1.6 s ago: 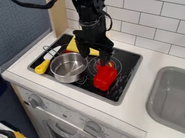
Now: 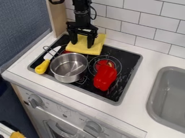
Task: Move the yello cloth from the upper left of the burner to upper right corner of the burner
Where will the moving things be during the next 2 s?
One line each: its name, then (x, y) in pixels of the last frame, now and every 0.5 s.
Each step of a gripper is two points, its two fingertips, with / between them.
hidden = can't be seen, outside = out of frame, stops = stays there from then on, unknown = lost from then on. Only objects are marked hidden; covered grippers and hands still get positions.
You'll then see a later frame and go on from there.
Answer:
yellow cloth: (86, 44) (100, 48) (125, 54) (137, 57) (138, 57)
black robot gripper: (74, 44)/(89, 48) (88, 47)/(104, 52) (112, 53)/(129, 58) (126, 48)/(145, 55) (131, 36)/(151, 43)

